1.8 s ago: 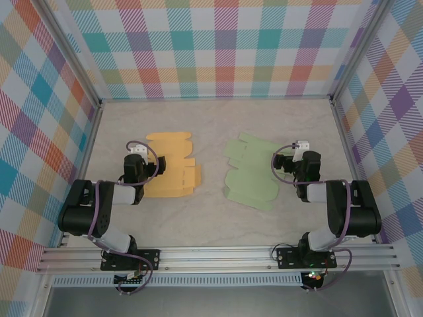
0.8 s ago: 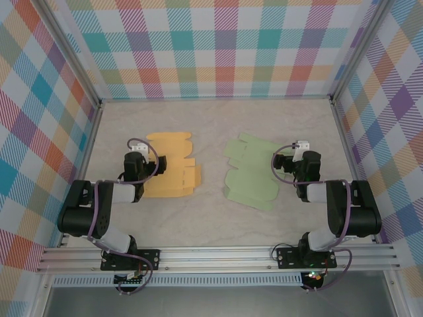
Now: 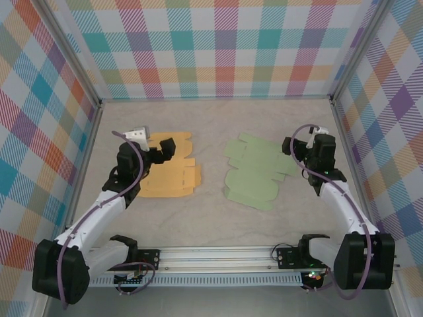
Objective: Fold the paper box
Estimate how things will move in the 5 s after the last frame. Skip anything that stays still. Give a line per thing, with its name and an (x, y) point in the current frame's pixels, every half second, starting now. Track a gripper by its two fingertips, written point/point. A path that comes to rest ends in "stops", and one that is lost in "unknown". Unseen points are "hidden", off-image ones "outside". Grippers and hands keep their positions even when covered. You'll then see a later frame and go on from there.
green paper box blank: (256, 170) (256, 170) (256, 170) (254, 170) (250, 170) (246, 166) (241, 162) (235, 163) stops
robot's left gripper: (148, 141)/(170, 139) (167, 140)/(189, 139) (160, 138)/(182, 136) (159, 138)/(182, 136) (171, 141)/(191, 140) (173, 138)/(193, 139) (192, 113)/(210, 126) (212, 116)/(222, 136) (215, 126)/(219, 141) (215, 135)/(215, 136) (212, 131)/(214, 139)
robot's right gripper: (289, 140)/(311, 146) (284, 140)/(301, 147) (285, 143)/(298, 151) (278, 145)/(287, 152) (277, 144)/(280, 147) (276, 141)/(276, 141) (268, 129)/(268, 129) (258, 131)/(259, 131) (255, 132)/(255, 132) stops

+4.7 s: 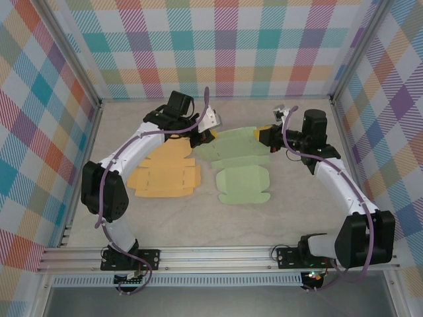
green paper box blank: (238, 163) (235, 165) (237, 166) (238, 171) (238, 174) (238, 175) (238, 174) (237, 173) stops
robot's left gripper: (215, 136)/(215, 136) (211, 133)/(213, 138) (211, 142)/(211, 142) (214, 147)/(214, 147) (220, 149)/(220, 149) (219, 150)/(219, 150) stops
robot's right gripper: (254, 132)/(254, 132) (254, 132)/(254, 132) (256, 138)/(260, 137) (267, 141)/(278, 144) (265, 140)/(276, 145) (257, 136)/(268, 141) (248, 138)/(258, 143) (245, 141)/(250, 144) (257, 148)/(265, 153) (263, 164)/(271, 170) (258, 158)/(265, 164)

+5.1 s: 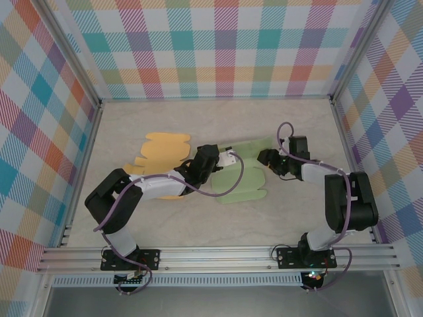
green paper box blank: (236, 170) (236, 170) (236, 169) (235, 171) (234, 172) (233, 174) (233, 177) (232, 180) (232, 177) (234, 172) (235, 169)
robot's right gripper: (258, 158)/(265, 163) (259, 158)/(266, 163) (254, 156)/(257, 158) (249, 160)/(252, 163) (262, 158)/(270, 162) (274, 132)/(283, 135) (268, 141)/(276, 144) (264, 155)/(271, 159) (261, 157)/(267, 161) (259, 147)/(264, 152) (265, 142)/(269, 147)

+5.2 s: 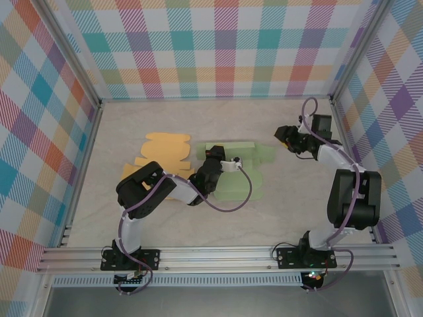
green paper box blank: (235, 168) (235, 169) (235, 170) (235, 170) (235, 170) (236, 167) (237, 165) (238, 164) (240, 163) (242, 162) (245, 170)
robot's left gripper: (220, 145)/(220, 145) (220, 145)/(220, 145) (221, 145)/(221, 145) (221, 145)/(221, 146) (222, 145)/(222, 145) (222, 145)/(222, 145) (222, 144)/(222, 145) (224, 144)/(224, 144) (223, 136)/(226, 143) (184, 123)/(211, 132) (180, 145)/(205, 148)
robot's right gripper: (274, 134)/(279, 140) (274, 149)/(279, 155) (264, 157)/(269, 162) (256, 163)/(262, 167) (252, 161)/(259, 164) (252, 156)/(259, 159) (251, 152)/(258, 154) (251, 149)/(257, 149) (256, 150)/(259, 150) (262, 149)/(263, 149) (264, 159)/(265, 159)

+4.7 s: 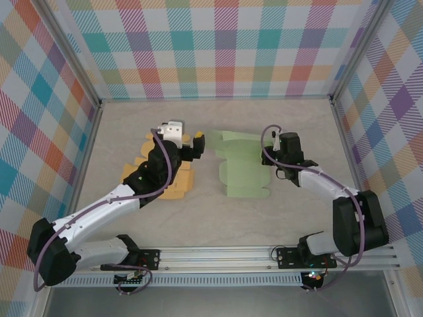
green paper box blank: (243, 161) (244, 170) stops
robot's left gripper: (171, 130)/(198, 133) (186, 147)/(209, 149) (197, 149)/(220, 152) (208, 150)/(230, 152) (177, 160)/(200, 155) (204, 171)/(218, 170) (222, 166)/(228, 166) (235, 163)/(242, 164) (216, 161)/(230, 164) (167, 152)/(183, 151) (169, 148)/(184, 147)
robot's right gripper: (264, 151)/(265, 151) (263, 159)/(264, 160) stops

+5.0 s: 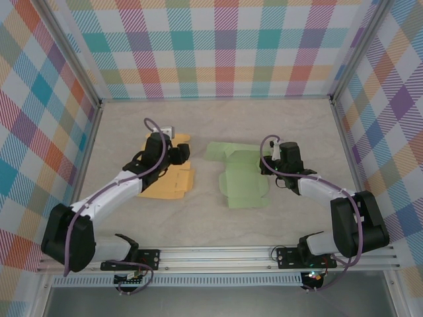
green paper box blank: (243, 172) (243, 172) (245, 174) (246, 175) (246, 176) (246, 175) (243, 174) (239, 172) (235, 170) stops
robot's left gripper: (170, 147)/(184, 147) (186, 148)/(200, 150) (200, 151)/(213, 155) (213, 155)/(223, 161) (220, 160)/(229, 167) (220, 162)/(231, 171) (222, 152)/(234, 161) (219, 149)/(225, 152) (215, 146)/(217, 147) (208, 146)/(212, 146) (203, 153)/(217, 153)
robot's right gripper: (261, 161)/(262, 161) (261, 161)/(262, 161) (261, 161)/(262, 161) (261, 161)/(262, 161) (261, 161)/(262, 161) (261, 161)/(262, 161) (260, 161)/(262, 161) (259, 160)/(260, 160) (256, 160)/(257, 160) (251, 160)/(252, 160) (255, 165)/(256, 165)

